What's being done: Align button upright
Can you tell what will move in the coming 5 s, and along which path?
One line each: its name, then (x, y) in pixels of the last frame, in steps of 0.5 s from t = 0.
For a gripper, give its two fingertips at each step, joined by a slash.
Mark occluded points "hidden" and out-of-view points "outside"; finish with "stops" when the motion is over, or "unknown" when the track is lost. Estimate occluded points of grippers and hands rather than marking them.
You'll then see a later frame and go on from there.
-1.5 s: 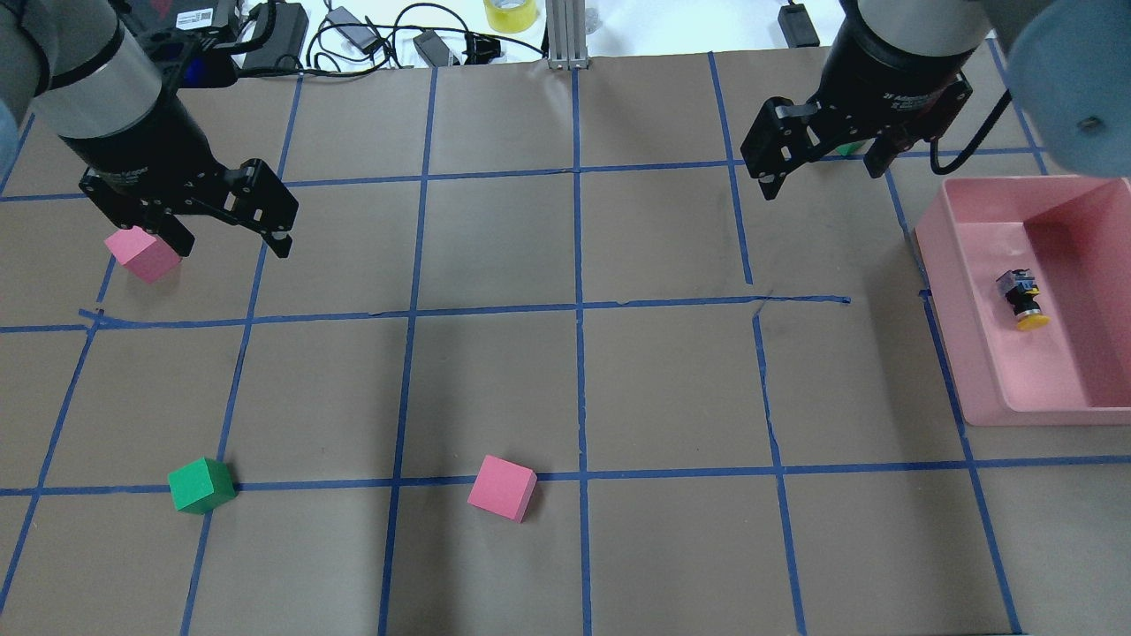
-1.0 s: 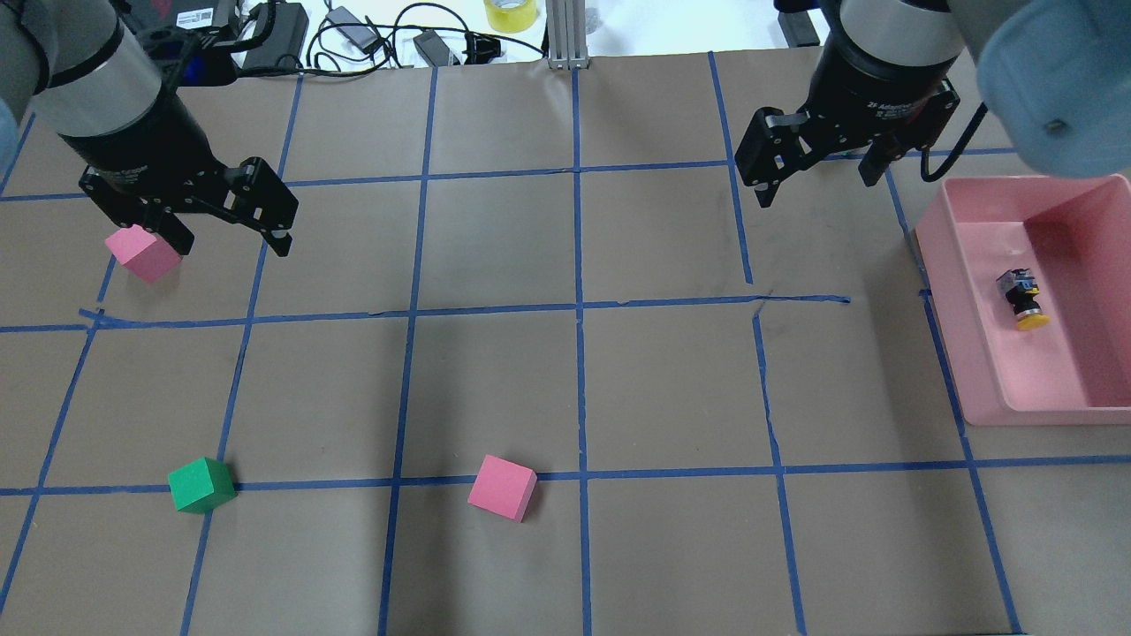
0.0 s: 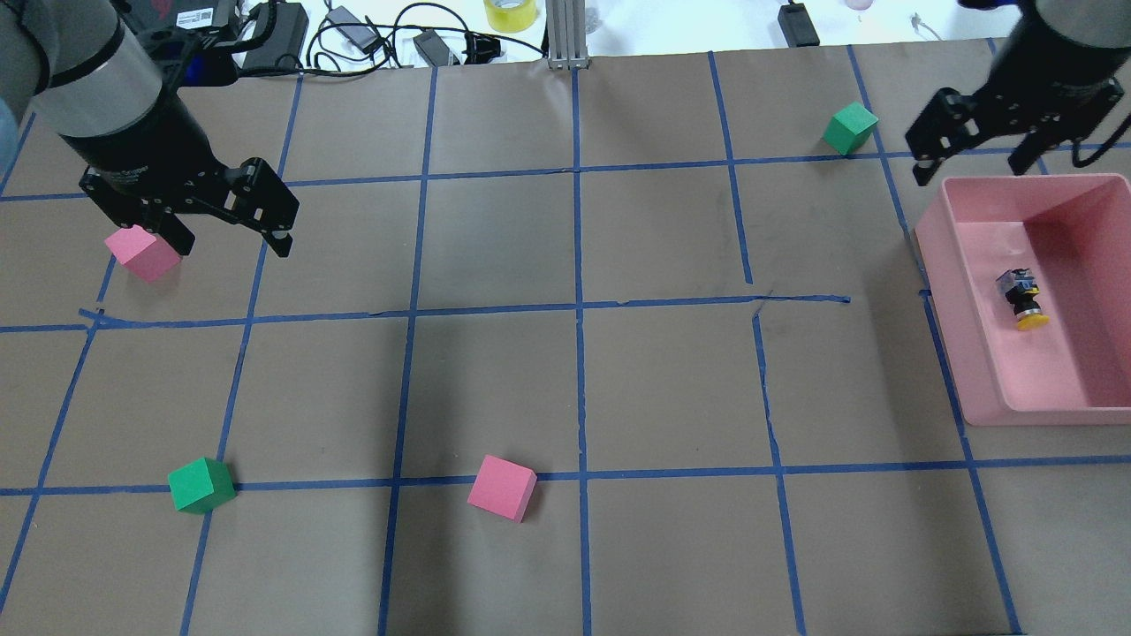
yellow-capped push button: (1021, 299) (1021, 299) (1021, 299) (1021, 299) (1023, 295) (1030, 268) (1038, 240) (875, 196) (648, 248) (565, 292) (564, 325)
robot's right gripper: (926, 179)/(1015, 169) (1012, 227)/(1085, 219) (1001, 269)/(1068, 262) (990, 285)/(1054, 280) (984, 294)/(1045, 289) (1005, 287)/(1033, 285) (1024, 231)/(1050, 228) (855, 178)/(882, 173) (613, 237)/(637, 234) (550, 281)/(573, 276) (549, 312)/(571, 308)

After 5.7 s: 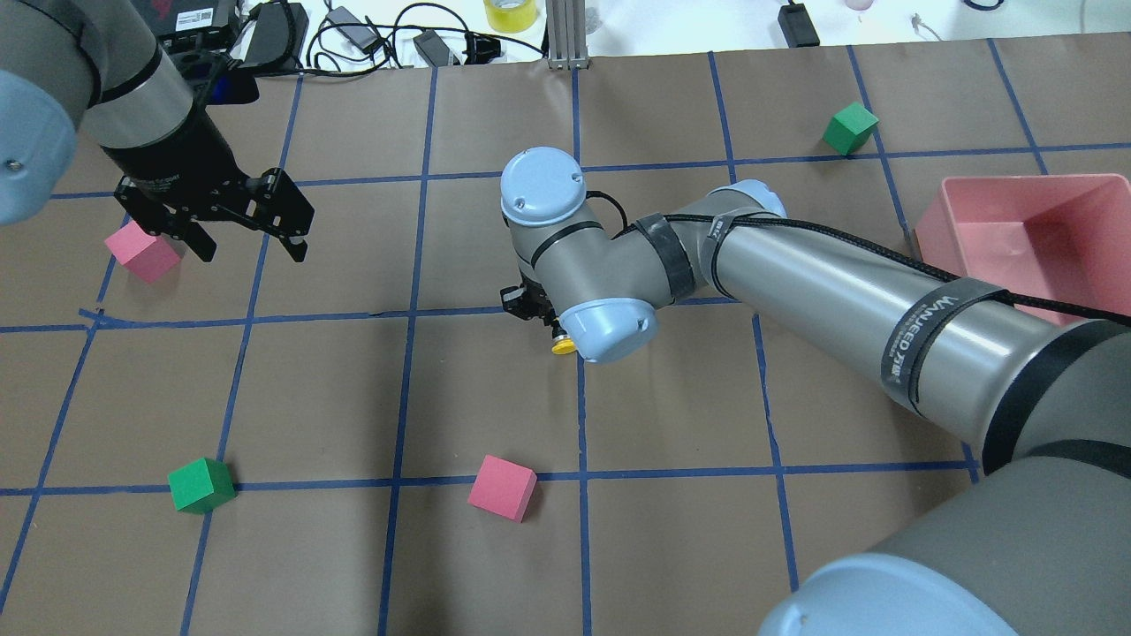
yellow-capped push button: (565, 332) (565, 332) (565, 332) (565, 332) (565, 332) (565, 332) (565, 332) (565, 332) (569, 333) (579, 324) (590, 301)
robot's left gripper: (216, 256)/(301, 255) (218, 257)/(302, 256) (222, 246)/(305, 245) (256, 236)/(336, 235) (383, 254)/(455, 249) (472, 288)/(540, 275) (516, 313)/(578, 294) (534, 336)/(592, 319) (558, 345)/(594, 333) (586, 337)/(607, 328) (594, 310)/(610, 294)
robot's right gripper: (550, 318)/(571, 313) (554, 328)/(577, 323) (540, 306)/(601, 293) (656, 233)/(732, 222) (745, 159)/(842, 147) (761, 159)/(860, 143) (769, 150)/(865, 130) (779, 152)/(876, 130) stops

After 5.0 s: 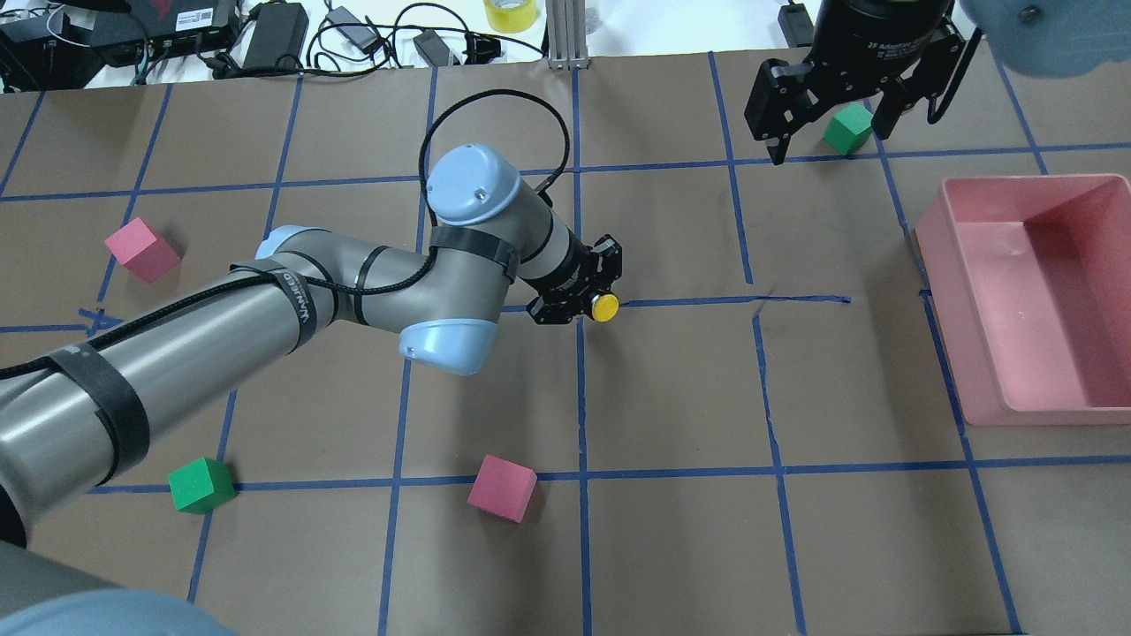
yellow-capped push button: (592, 302) (569, 289) (569, 290) (572, 321) (574, 334) (574, 338) stops
robot's left gripper: (595, 311)/(611, 295) (579, 297)/(586, 274) (585, 316)/(589, 292) (587, 338)/(591, 314) (587, 348)/(592, 324) (587, 351)/(592, 328) (578, 360)/(588, 312) (543, 316)/(555, 253) (448, 246)/(473, 185) (283, 211)/(354, 188) (180, 202)/(273, 195)
robot's right gripper: (778, 156)/(875, 133) (779, 158)/(875, 135) (778, 159)/(875, 136) (772, 162)/(868, 142) (769, 162)/(865, 146) (754, 166)/(847, 152) stops

